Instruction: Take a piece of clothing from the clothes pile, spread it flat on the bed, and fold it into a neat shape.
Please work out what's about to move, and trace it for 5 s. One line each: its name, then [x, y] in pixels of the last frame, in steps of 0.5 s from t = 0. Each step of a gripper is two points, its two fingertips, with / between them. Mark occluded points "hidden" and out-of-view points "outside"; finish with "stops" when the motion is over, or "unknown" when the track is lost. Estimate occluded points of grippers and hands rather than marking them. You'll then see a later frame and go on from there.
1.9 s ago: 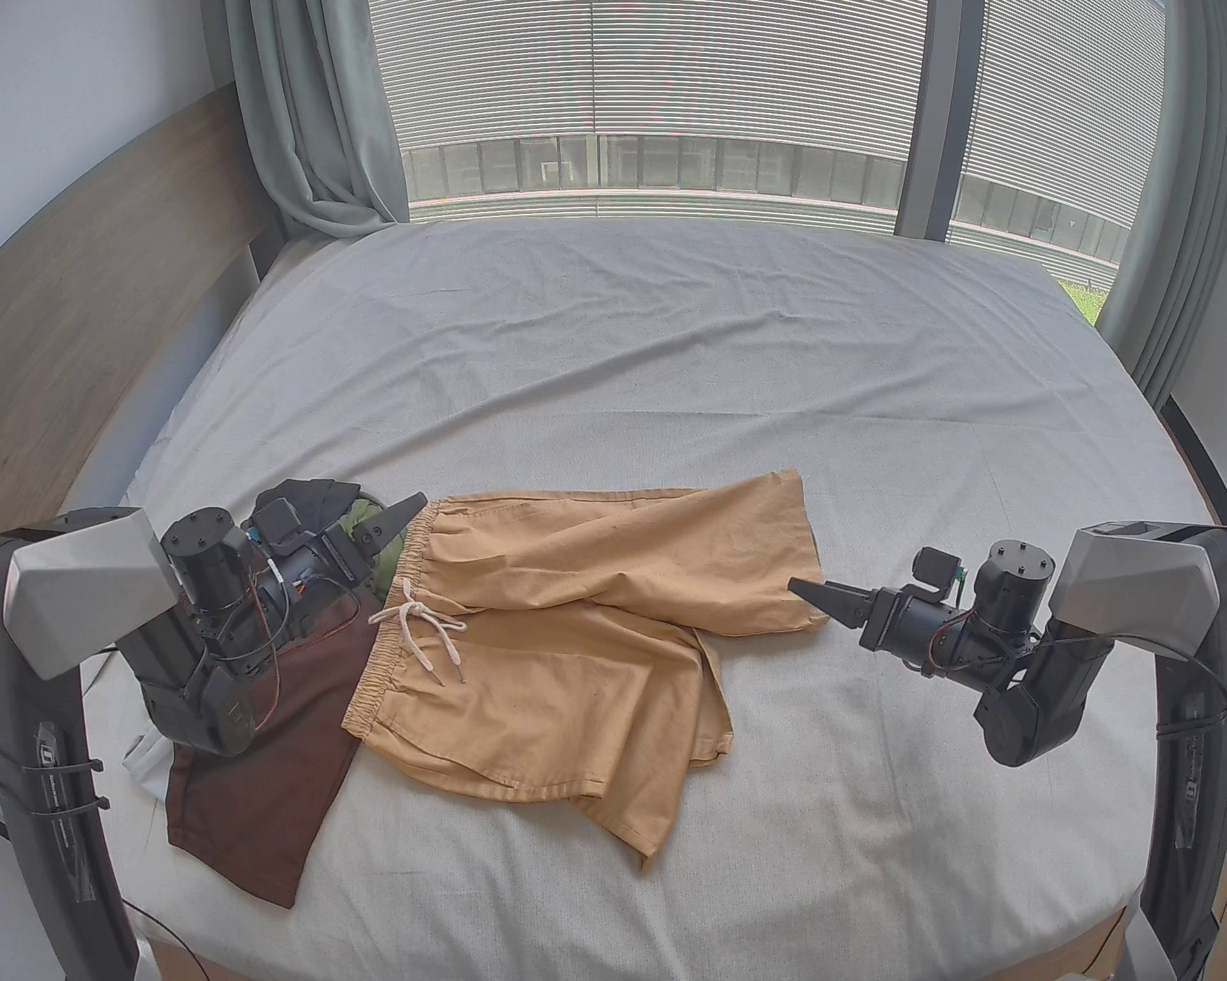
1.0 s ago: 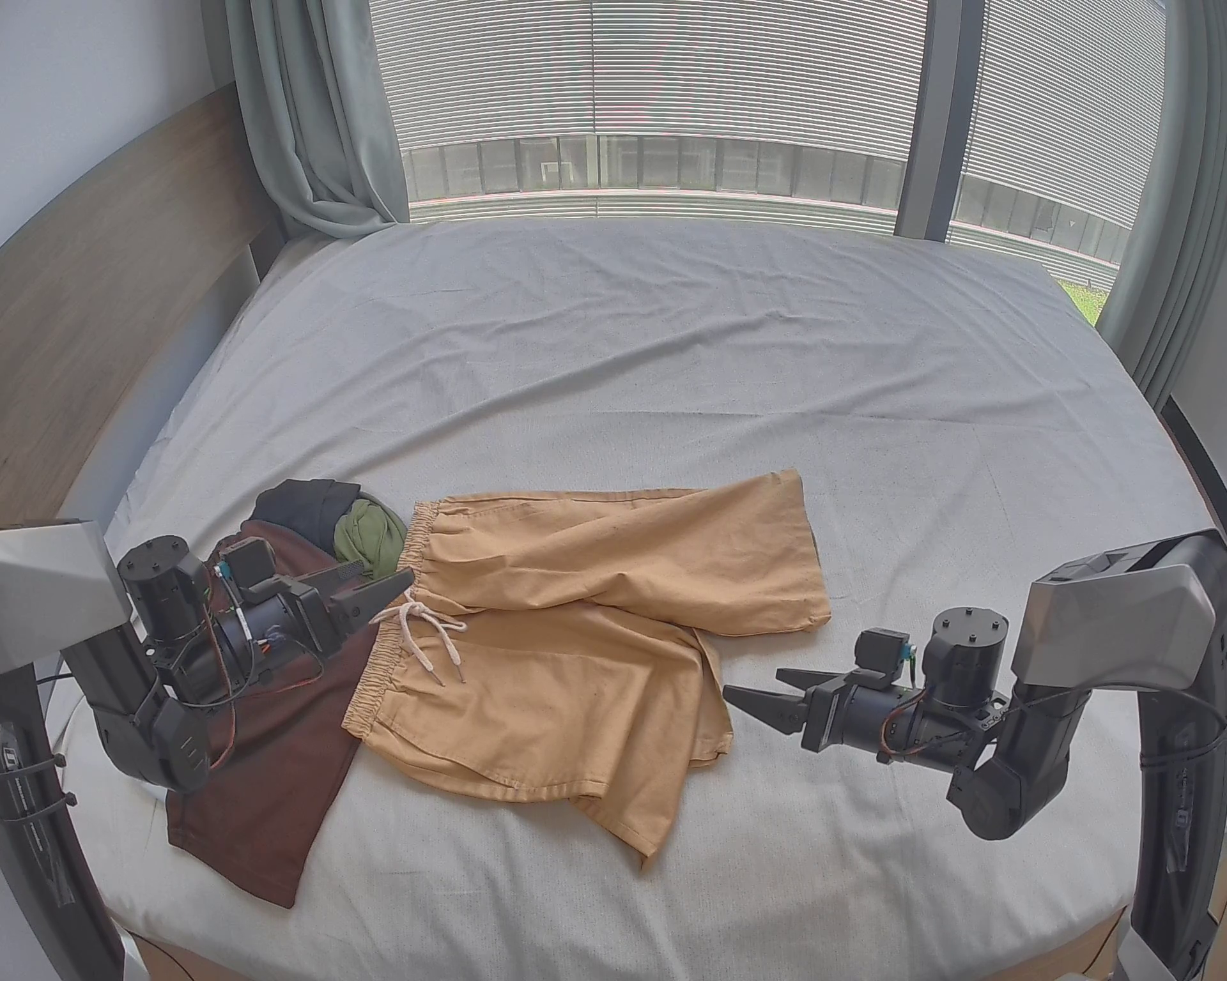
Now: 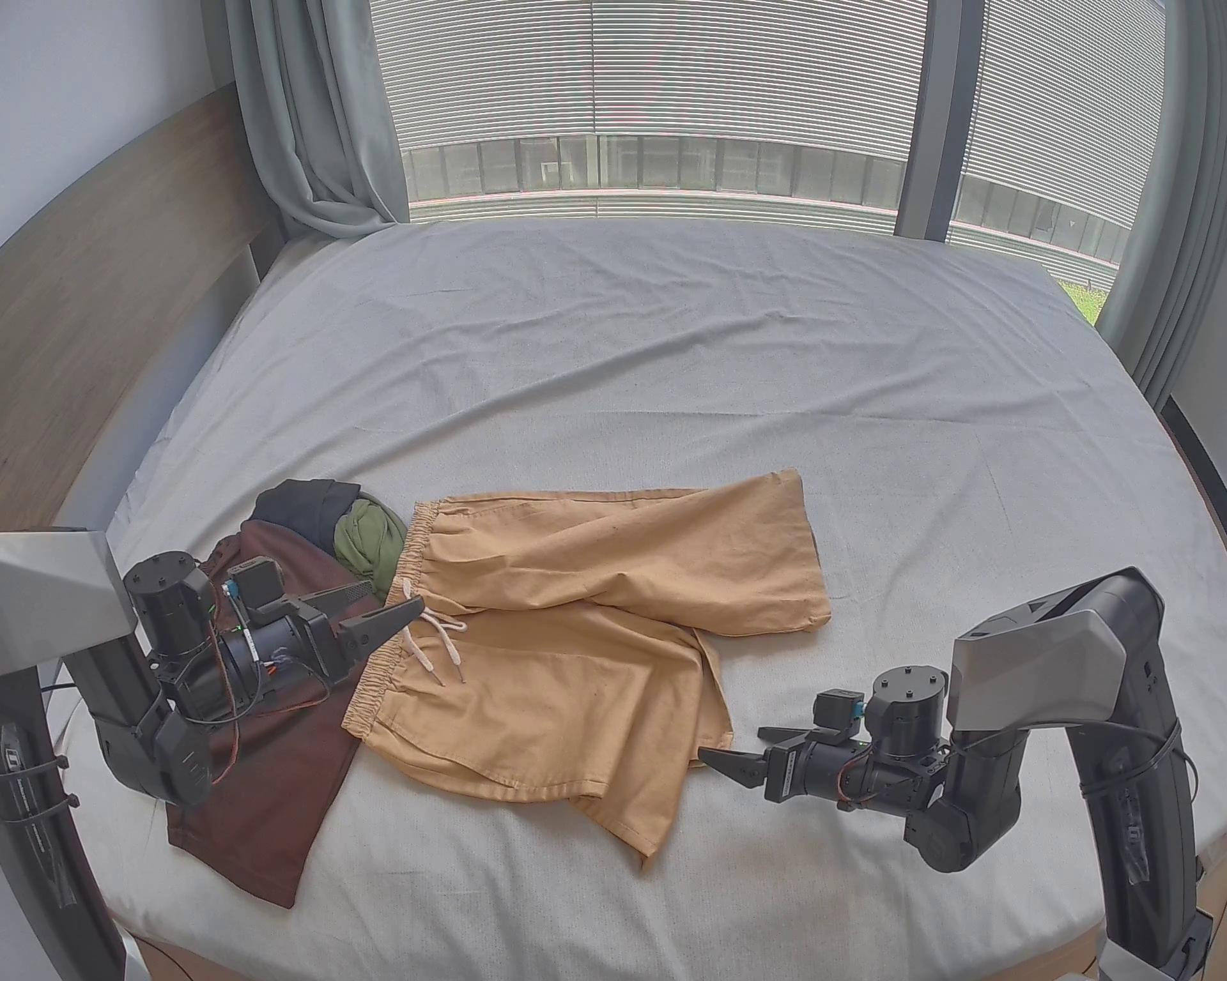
robot's left gripper: [367, 584]/[416, 601] [368, 588]/[417, 605] [369, 590]/[418, 606] [371, 591]/[420, 607] [372, 593]/[421, 610] [374, 597]/[423, 614] [373, 600]/[421, 616] [355, 613]/[399, 636] [351, 632]/[393, 654] [347, 660]/[388, 675] [335, 677]/[377, 686]
robot's right gripper: [703, 745]/[762, 728] [701, 744]/[753, 728] [730, 738]/[733, 737] [785, 697]/[788, 696] [805, 645]/[809, 644] [811, 619]/[814, 619] [805, 610]/[820, 608] [792, 640]/[853, 629] [805, 714]/[857, 697] [830, 741]/[875, 724] [829, 749]/[876, 728]

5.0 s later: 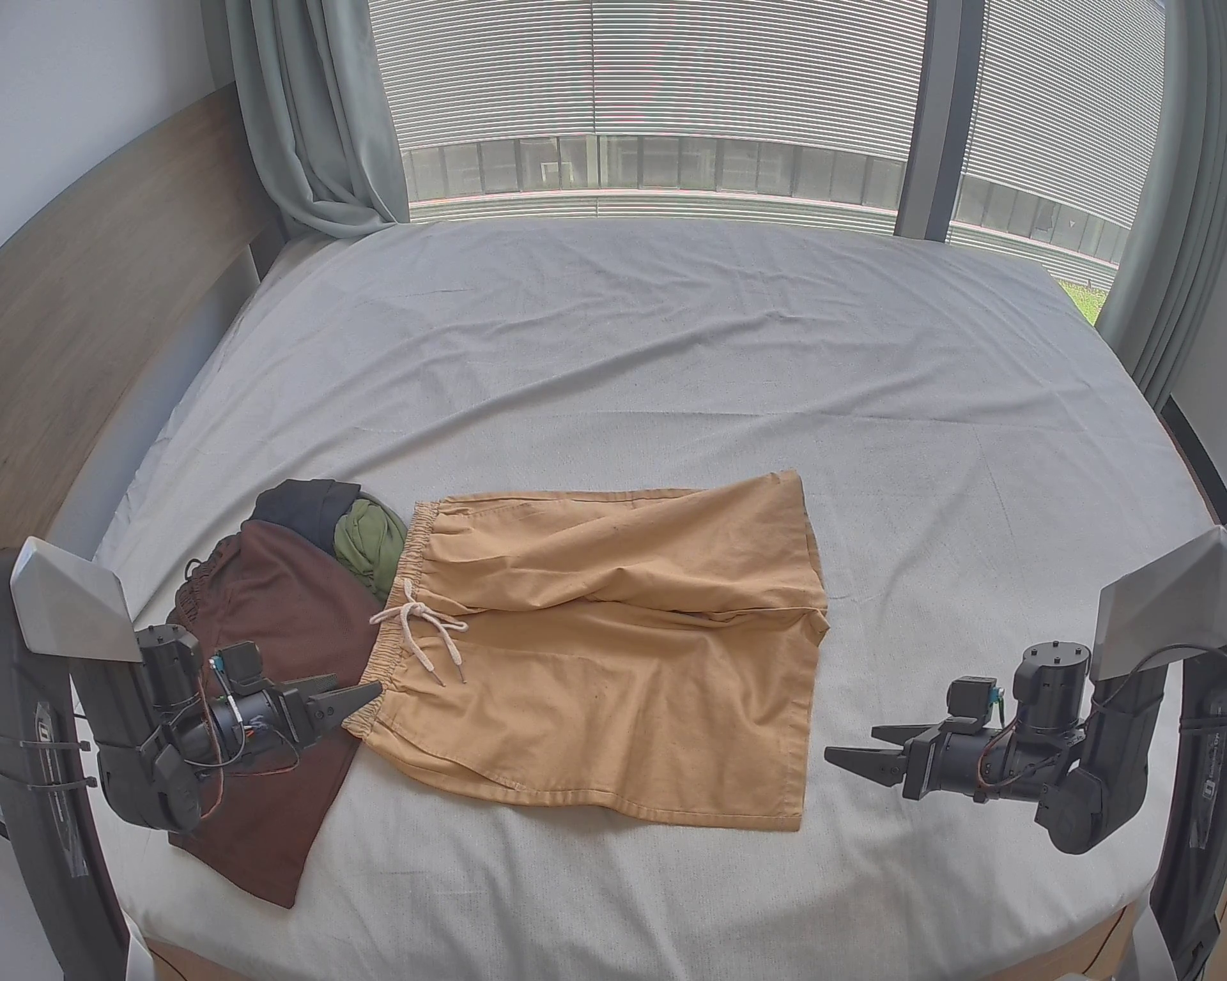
robot's left gripper: [335, 677]/[377, 686] [342, 705]/[383, 711] [353, 711]/[393, 717] [369, 710]/[372, 710] [369, 708]/[372, 709] [370, 708]/[373, 709] [370, 707]/[373, 707] [370, 706]/[374, 706] [370, 706]/[374, 706] [371, 708]/[375, 709] [379, 746]/[382, 747]
robot's right gripper: [829, 749]/[876, 728] [828, 756]/[875, 735] [828, 757]/[875, 736] [819, 782]/[866, 761] [791, 819]/[839, 798] [755, 815]/[803, 796] [750, 826]/[797, 806] [754, 818]/[801, 798] [768, 812]/[786, 804] [782, 811]/[785, 810] [816, 824]/[818, 823]

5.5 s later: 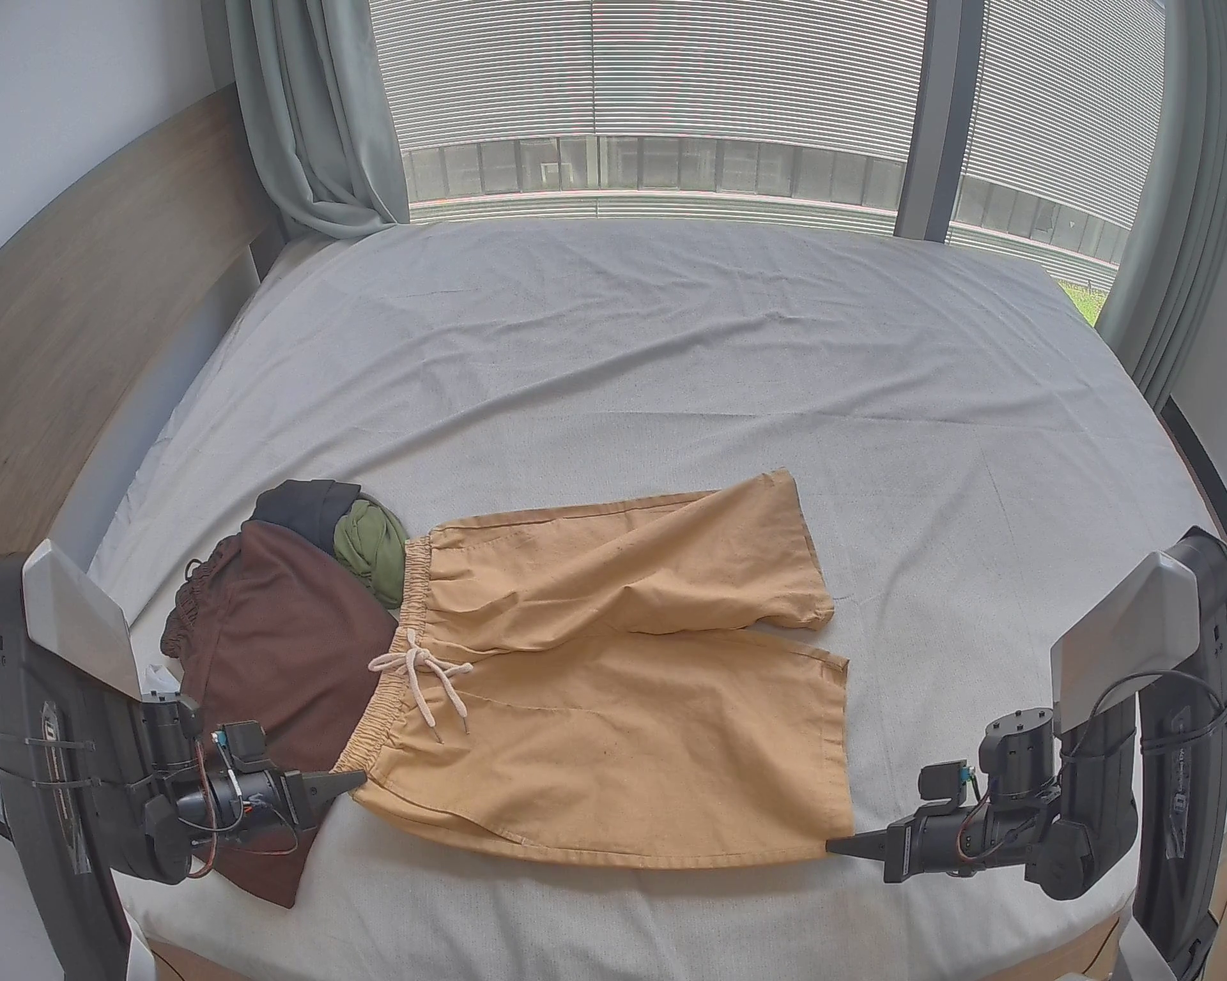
tan drawstring shorts: [613, 684] [615, 697] [615, 708] [615, 710] [614, 704] [613, 697] [613, 679] [612, 661] [612, 640] [615, 621] [621, 608]
robot's left gripper: [357, 777]/[360, 778] [359, 802]/[362, 803] [362, 829]/[366, 831] [359, 837]/[363, 839] [359, 815]/[363, 817] [362, 777]/[366, 778] [361, 754]/[364, 755] [363, 730]/[366, 731] [363, 711]/[366, 710] [358, 676]/[361, 674] [363, 648]/[365, 645]
robot's right gripper: [831, 842]/[834, 841] [843, 857]/[845, 856] [848, 865]/[851, 864] [850, 861]/[853, 860] [856, 831]/[858, 829] [861, 813]/[864, 812] [859, 773]/[862, 772] [864, 697]/[867, 696] [857, 626]/[859, 626] [850, 568]/[852, 568] [845, 516]/[847, 517]

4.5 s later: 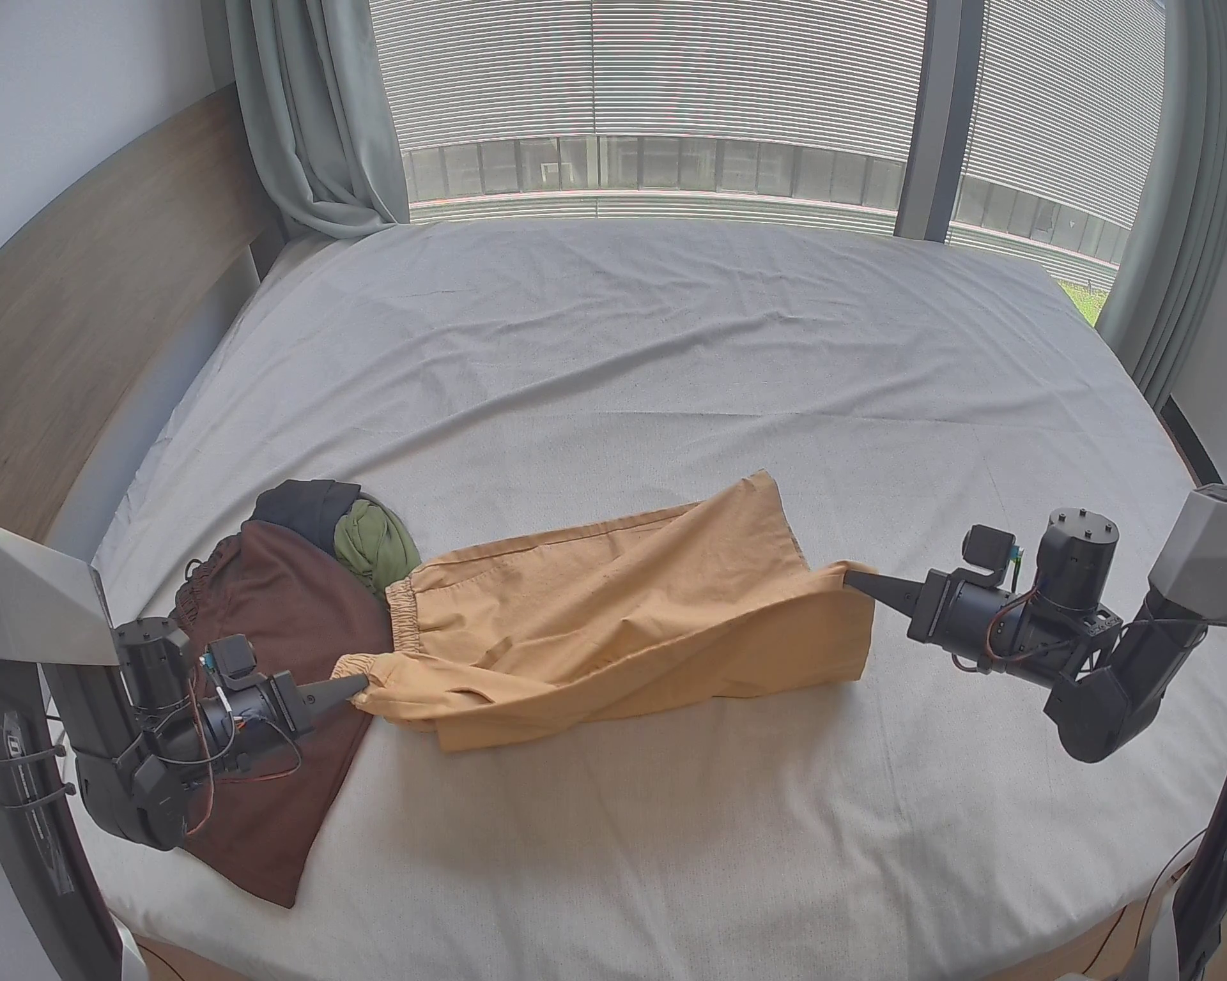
tan drawstring shorts: [615, 621] [621, 608] [626, 597] [628, 591] [630, 586] [624, 588] stops
robot's left gripper: [358, 676]/[361, 674] [363, 648]/[365, 645] [359, 633]/[362, 630] [370, 601]/[373, 599] [382, 592]/[385, 589] [381, 587]/[384, 584] [355, 584]/[389, 546] [347, 569]/[381, 530] [368, 578]/[409, 546] [378, 593]/[426, 572] [379, 603]/[432, 589]
robot's right gripper: [850, 568]/[852, 568] [845, 516]/[847, 517] [836, 468]/[838, 470] [828, 451]/[831, 453] [806, 443]/[809, 445] [791, 451]/[793, 452] [769, 419]/[815, 446] [771, 457]/[821, 485] [785, 532]/[837, 556] [782, 590]/[836, 608] [778, 625]/[832, 641]

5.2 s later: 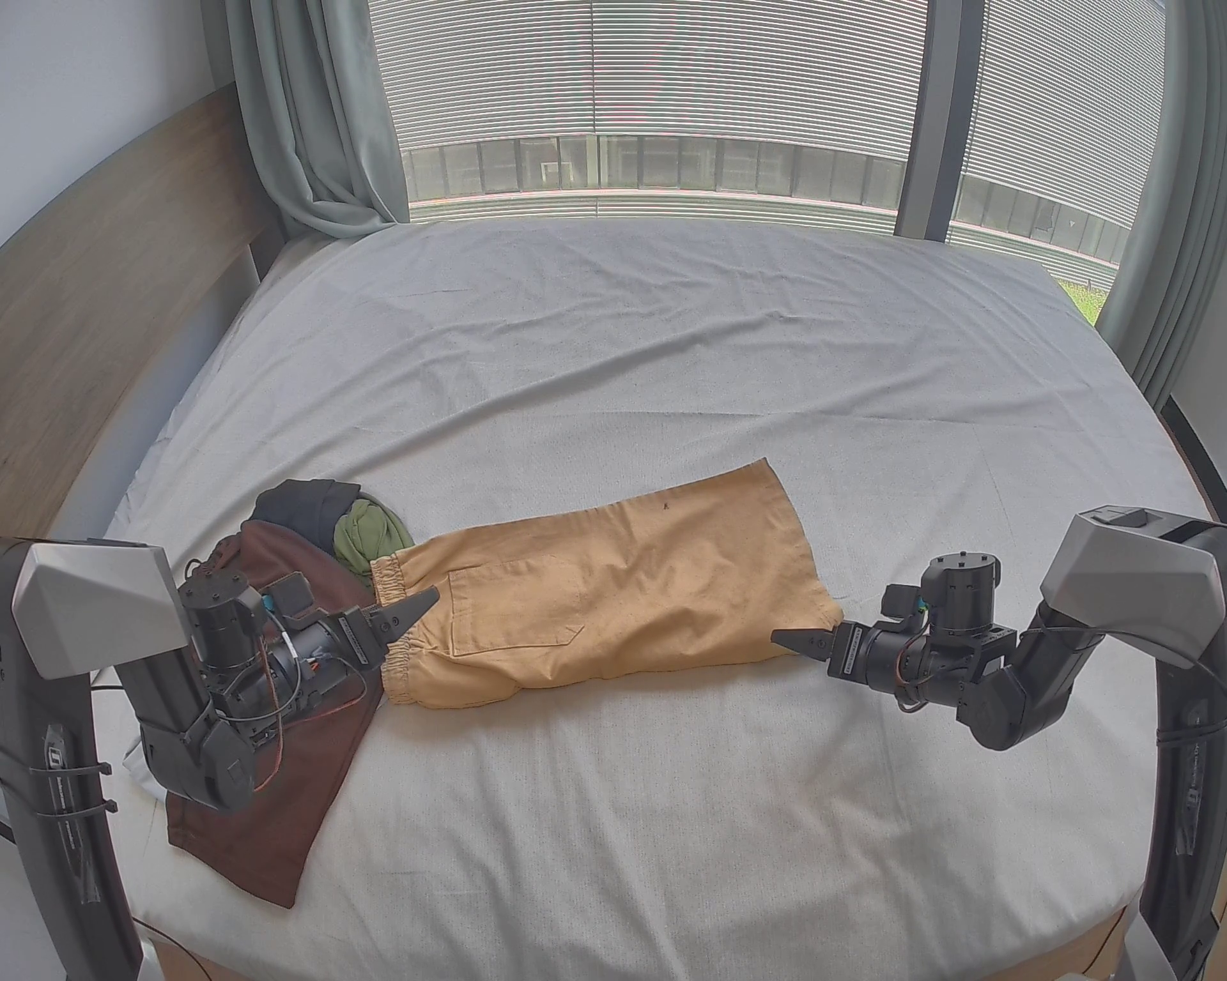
tan drawstring shorts: [617, 592] [617, 592] [617, 592] [618, 593] [620, 597] [631, 615] [650, 651] [667, 681] [675, 694] stops
robot's left gripper: [380, 606]/[433, 592] [380, 607]/[432, 593] [378, 606]/[430, 592] [379, 607]/[431, 593] [381, 610]/[433, 597] [381, 612]/[432, 599] [381, 613]/[431, 599] [387, 610]/[435, 595] [391, 613]/[438, 599] [401, 641]/[439, 633] [393, 650]/[431, 643]
robot's right gripper: [776, 633]/[830, 648] [752, 633]/[808, 646] [689, 605]/[745, 624] [689, 608]/[741, 625] [716, 630]/[719, 631] [734, 657]/[738, 658] [766, 703]/[770, 703] [792, 752]/[797, 752] [798, 758]/[809, 758] [784, 816]/[854, 806] [772, 862]/[838, 835]

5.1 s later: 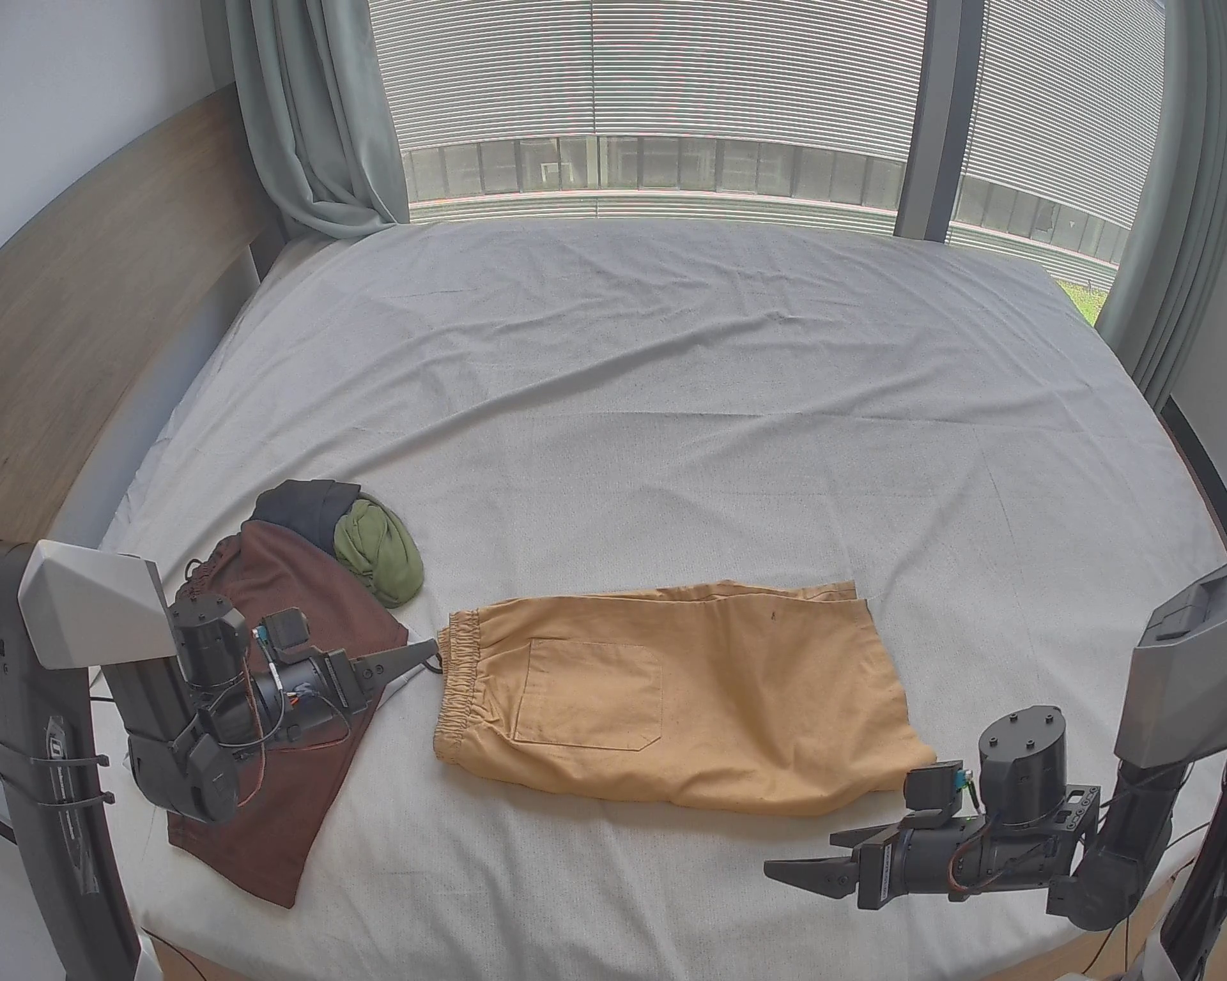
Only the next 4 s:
tan drawstring shorts: [679, 697] [679, 697] [679, 697] [679, 697] [679, 697] [666, 698] [638, 698] [621, 694] [605, 690]
robot's left gripper: [393, 653]/[432, 647] [408, 692]/[446, 683] [431, 716]/[470, 706] [449, 704]/[493, 690] [471, 700]/[489, 694] [458, 689]/[464, 687] [405, 668]/[410, 665] [361, 643]/[365, 640] [404, 618]/[409, 616]
robot's right gripper: [767, 859]/[832, 831] [759, 780]/[815, 759] [750, 783]/[808, 765] [751, 780]/[808, 762] [754, 780]/[811, 762] [778, 755]/[832, 744] [786, 723]/[832, 716] stops

